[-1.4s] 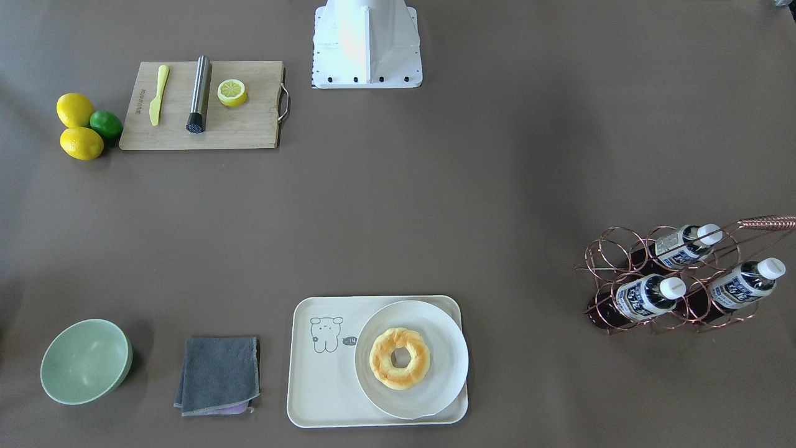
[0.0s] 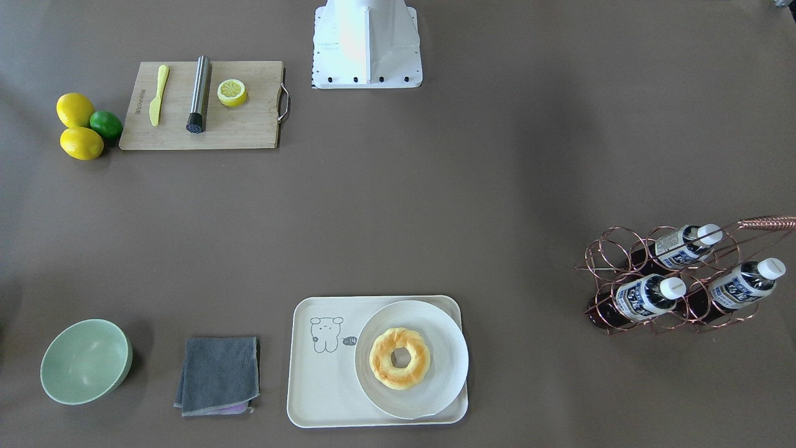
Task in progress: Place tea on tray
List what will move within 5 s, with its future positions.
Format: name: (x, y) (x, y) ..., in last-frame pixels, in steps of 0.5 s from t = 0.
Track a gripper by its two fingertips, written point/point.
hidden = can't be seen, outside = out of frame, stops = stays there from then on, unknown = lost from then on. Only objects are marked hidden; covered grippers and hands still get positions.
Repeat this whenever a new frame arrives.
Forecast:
tea bottle with white cap: (675, 249) (675, 249) (675, 249) (675, 249) (675, 249) (675, 249) (675, 249) (675, 249) (681, 246) (696, 240) (711, 233)
robot's left gripper: outside outside outside outside/(795, 122) (775, 161)/(724, 156) (752, 209)/(700, 206) (732, 230)/(681, 227) (727, 234)/(683, 232) (712, 237)/(693, 236) (736, 239)/(716, 238) (765, 223)/(744, 220)

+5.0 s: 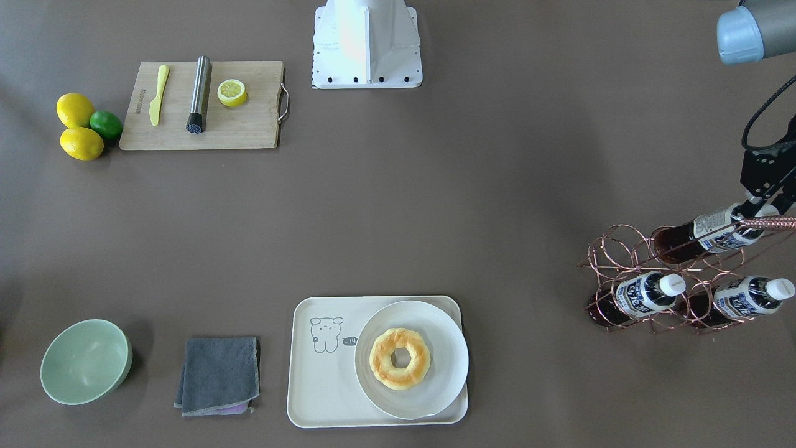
tea bottle with white cap: (711, 233) (657, 209) (602, 186) (546, 163) (451, 164) (401, 169) (376, 175) (372, 177) (376, 178) (373, 176) (368, 173)
robot's left gripper: (766, 221)/(745, 218) (791, 187)/(769, 184) (738, 145)/(717, 141) (587, 141)/(566, 138) (466, 138)/(447, 136) (402, 148)/(382, 146) (382, 154)/(364, 153) (381, 159)/(362, 157) (387, 160)/(369, 158) (391, 158)/(366, 156) (401, 145)/(355, 141)

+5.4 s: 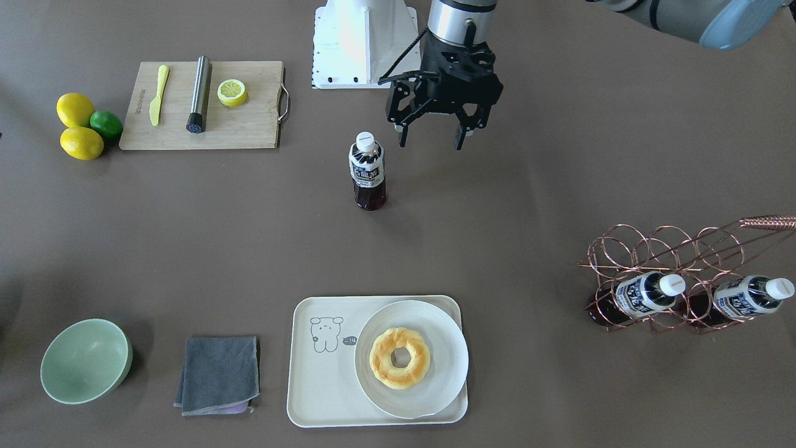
tea bottle with white cap: (368, 173) (368, 173) (368, 173) (368, 173) (369, 174) (371, 175) (371, 177) (349, 229) (326, 281) (305, 331) (306, 336)
robot's left gripper: (451, 147)/(401, 143) (558, 161)/(504, 153) (640, 170)/(584, 163) (711, 173)/(653, 167) (741, 165)/(682, 158) (745, 161)/(687, 155) (746, 163)/(688, 157) (758, 160)/(699, 154) outside/(762, 141) outside/(791, 127) outside/(795, 123)
robot's right gripper: outside (147, 152)/(95, 164) (304, 129)/(255, 139) (373, 117)/(321, 123) (388, 135)/(339, 138) (379, 147)/(354, 149) (382, 148)/(363, 150) (370, 161)/(350, 163) (333, 217)/(310, 219) (315, 307)/(291, 309) (313, 334)/(289, 336)

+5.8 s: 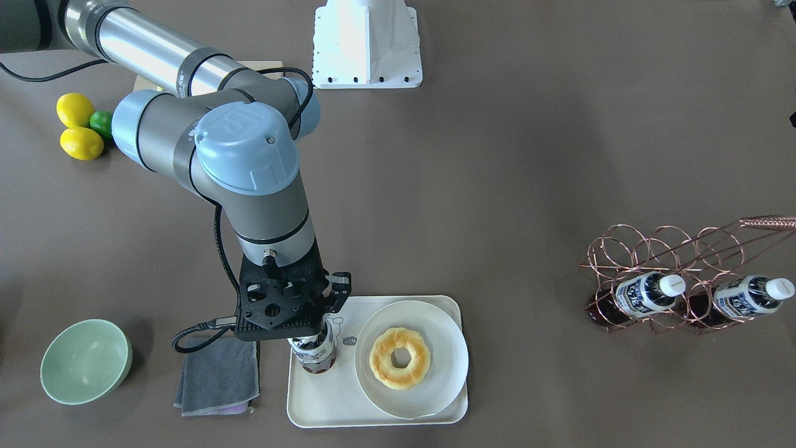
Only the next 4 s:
robot's right gripper: (321, 333)/(297, 335) (333, 329)/(286, 334) (226, 286)/(158, 297) outside outside outside outside stops

